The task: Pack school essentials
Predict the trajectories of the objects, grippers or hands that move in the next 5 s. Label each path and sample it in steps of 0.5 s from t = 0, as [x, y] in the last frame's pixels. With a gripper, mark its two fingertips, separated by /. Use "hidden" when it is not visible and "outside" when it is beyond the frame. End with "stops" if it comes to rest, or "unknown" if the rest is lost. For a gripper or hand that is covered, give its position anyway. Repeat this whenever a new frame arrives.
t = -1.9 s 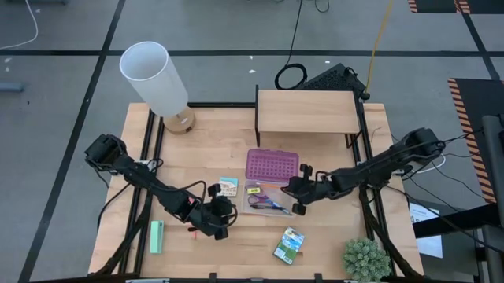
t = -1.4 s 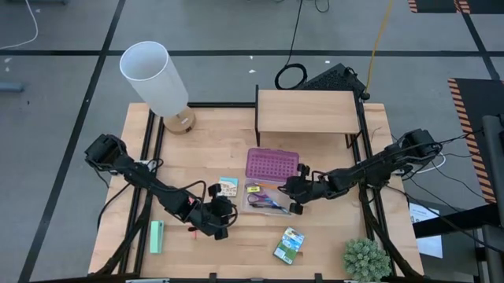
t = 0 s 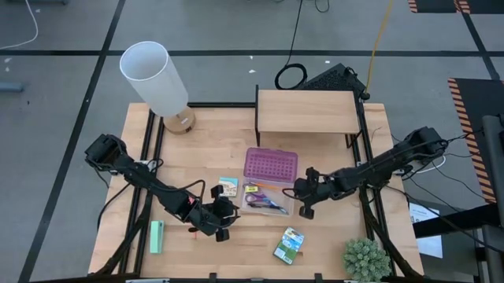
robot's right gripper: [294, 196]/[294, 196] [292, 196]/[292, 196] [289, 192]/[289, 192] [284, 191]/[284, 191] [289, 185]/[289, 185] [287, 194]/[287, 194] [288, 195]/[288, 195] [284, 202]/[284, 202] [281, 199]/[281, 199] [276, 202]/[276, 202] [280, 201]/[280, 201]

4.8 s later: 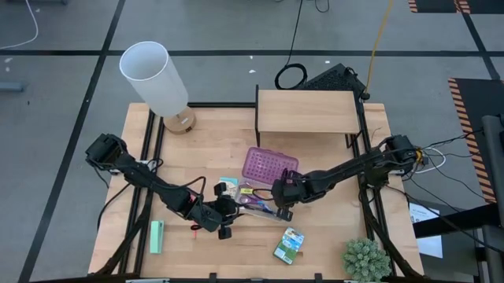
robot's left gripper: [242, 207]/[243, 214] [211, 214]/[212, 221] [193, 211]/[198, 216] [188, 208]/[199, 213] [186, 211]/[197, 214] [190, 211]/[195, 213] [194, 214]/[195, 214] [195, 213]/[195, 213] [192, 212]/[199, 215] [196, 213]/[198, 215] [196, 213]/[198, 214]

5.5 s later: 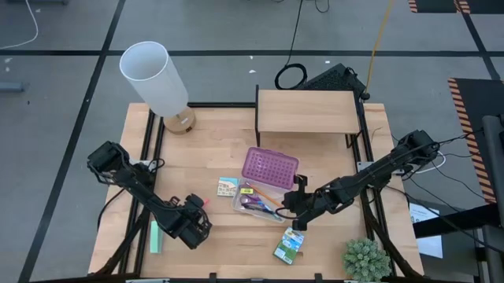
pink pen: [194, 213] [198, 210] [214, 197] [235, 189] [254, 194] [264, 195] stops
robot's left gripper: [196, 212]/[198, 214] [200, 211]/[202, 212] [214, 197]/[215, 199] [239, 188]/[240, 190] [257, 191]/[257, 193] [266, 195]/[266, 197] stops
robot's right gripper: [282, 203]/[282, 203] [278, 205]/[278, 205] [265, 206]/[265, 206] [263, 201]/[263, 201] [263, 206]/[263, 201] [262, 208]/[262, 199] [262, 207]/[262, 200] [262, 204]/[262, 203] stops

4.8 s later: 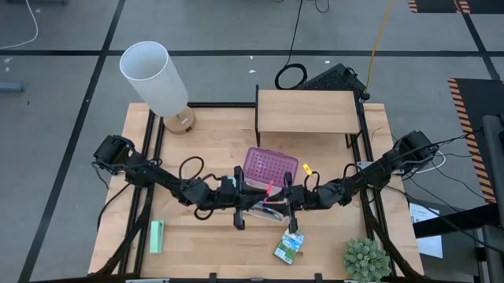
pink pen: [267, 194] [266, 194] [261, 186] [261, 178] [263, 184] [262, 193] stops
robot's left gripper: [269, 193]/[269, 195] [266, 195]/[267, 201] [231, 178]/[233, 187] [217, 178]/[219, 187] stops
robot's right gripper: [262, 204]/[262, 201] [262, 204]/[262, 203] [260, 193]/[260, 193] [265, 190]/[266, 189] [269, 201]/[269, 200] [271, 206]/[271, 206] [272, 209]/[273, 207] [270, 204]/[271, 202] [252, 199]/[253, 198] [255, 197]/[255, 197] [255, 201]/[255, 201]

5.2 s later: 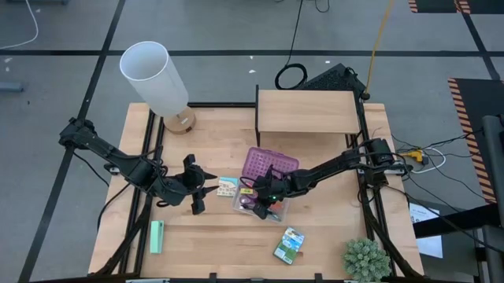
robot's left gripper: [218, 177]/[219, 186] [218, 177]/[220, 186] [218, 178]/[220, 187] [221, 182]/[223, 191] [221, 190]/[221, 202] [224, 189]/[225, 197] [223, 192]/[223, 192] stops
robot's right gripper: [255, 201]/[255, 201] [257, 199]/[257, 199] [262, 201]/[262, 201] [270, 212]/[270, 212] [276, 212]/[276, 212] [276, 212]/[276, 212] [276, 212]/[276, 212] [272, 213]/[272, 213] [256, 201]/[256, 200] [233, 191]/[235, 181] [230, 191]/[230, 182]

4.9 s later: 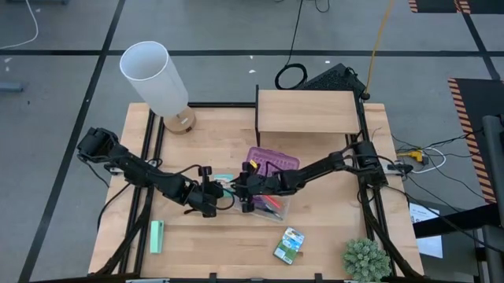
blue sticky note pad: [223, 185] [223, 184] [224, 184] [225, 180] [227, 170] [230, 159] stops
robot's left gripper: [222, 189]/[222, 189] [222, 189]/[222, 189] [222, 189]/[222, 189] [210, 178]/[212, 187] [196, 172]/[200, 181] [196, 172]/[200, 181] [198, 175]/[202, 184] [209, 184]/[212, 197] [211, 186]/[213, 197] [213, 190]/[215, 200] [213, 192]/[215, 202]
robot's right gripper: [230, 190]/[230, 181] [228, 193]/[228, 184] [228, 188]/[228, 187] [226, 180]/[226, 180] [229, 162]/[229, 162] [243, 143]/[243, 143] [253, 135]/[253, 135] [253, 136]/[253, 136] stops

